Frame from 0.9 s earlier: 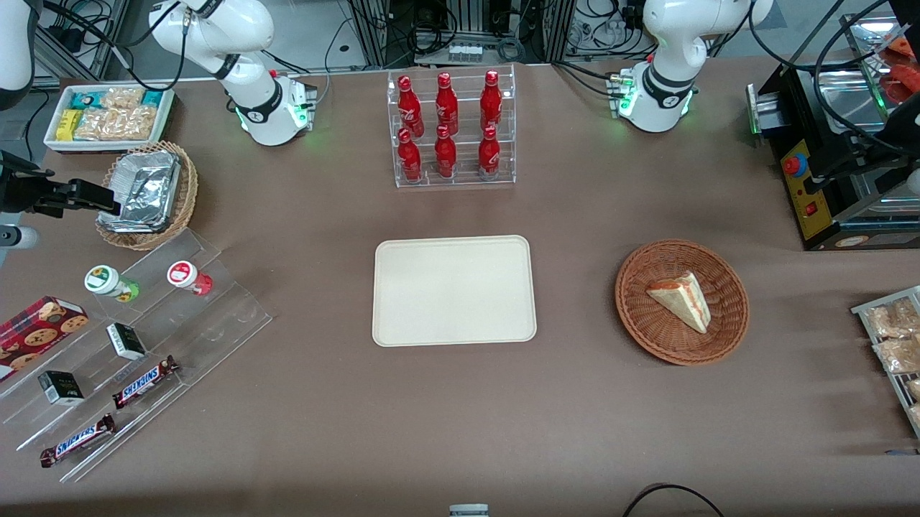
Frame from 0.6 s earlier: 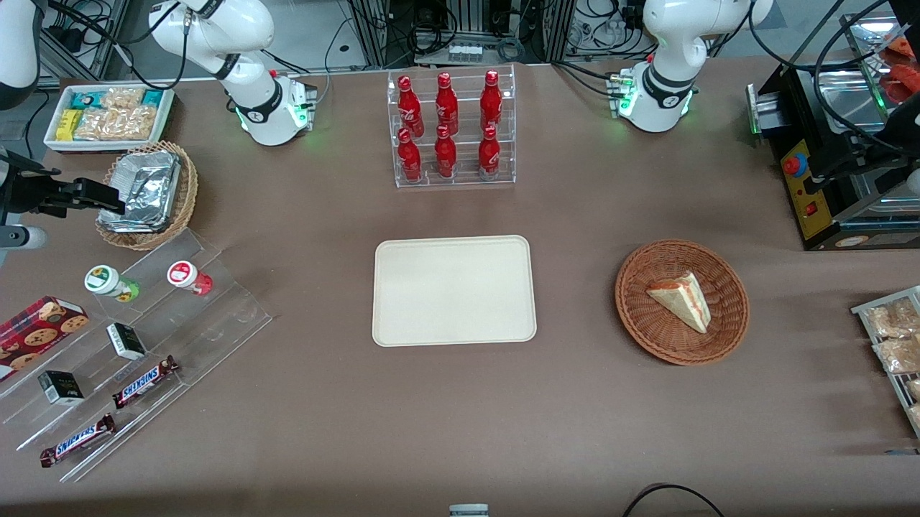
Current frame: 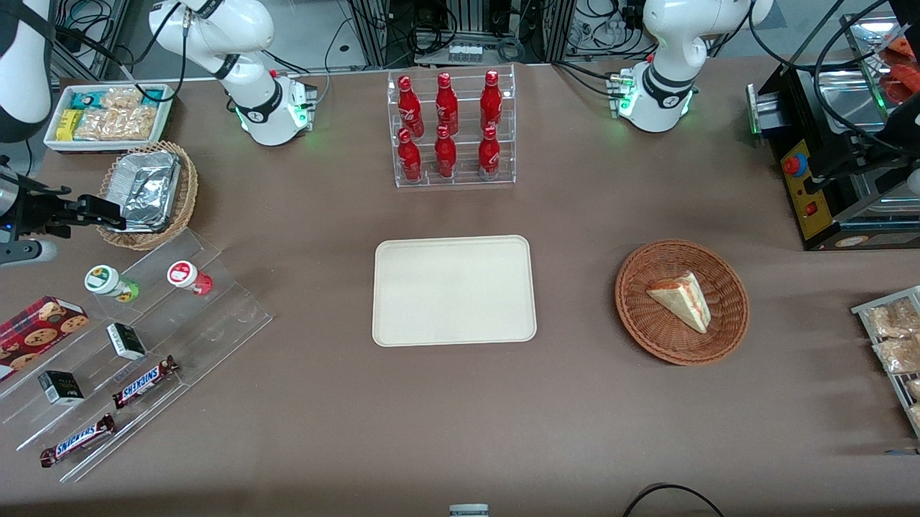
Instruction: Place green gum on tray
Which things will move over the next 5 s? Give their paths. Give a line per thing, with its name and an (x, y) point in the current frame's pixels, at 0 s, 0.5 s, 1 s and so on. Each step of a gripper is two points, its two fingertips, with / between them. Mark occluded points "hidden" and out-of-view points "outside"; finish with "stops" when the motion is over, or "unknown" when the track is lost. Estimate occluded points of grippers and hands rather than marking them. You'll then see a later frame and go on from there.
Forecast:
green gum bottle: (111, 283) (111, 283) (111, 283) (111, 283) (111, 281) (112, 279) (150, 277) (220, 274) (276, 271) hidden hidden
gripper: (71, 233)/(122, 225) (61, 265)/(107, 237) (70, 291)/(110, 258) (77, 301)/(115, 269) (89, 299)/(121, 272) (97, 291)/(119, 272) (125, 283)/(148, 265) (200, 277)/(225, 263) (297, 269)/(324, 262) (383, 280)/(409, 280) (420, 293)/(444, 295)

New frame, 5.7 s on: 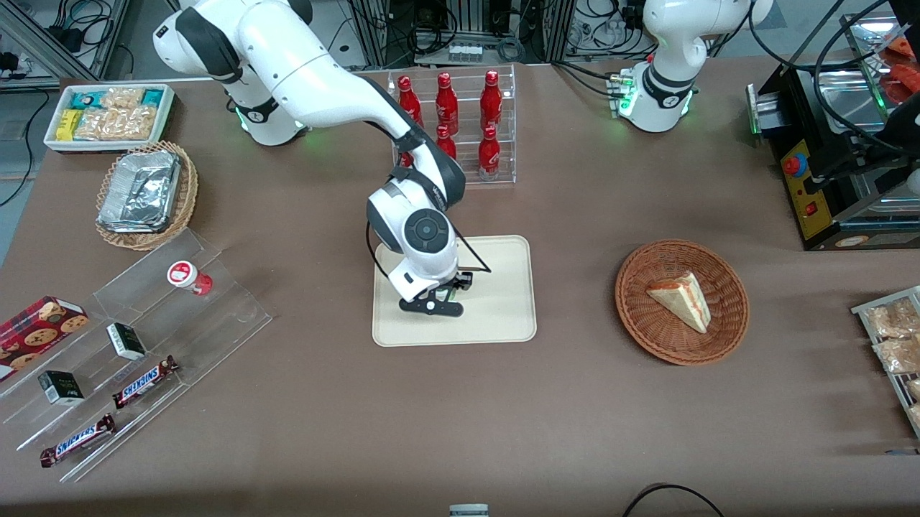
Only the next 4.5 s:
gripper: (430, 286)/(453, 289) (435, 285)/(459, 287) (428, 285)/(465, 287) (431, 286)/(469, 287) (400, 276)/(442, 272) (335, 267)/(381, 260) (257, 271)/(306, 265) (171, 263)/(218, 266) (108, 236)/(155, 236) (77, 203)/(128, 202)

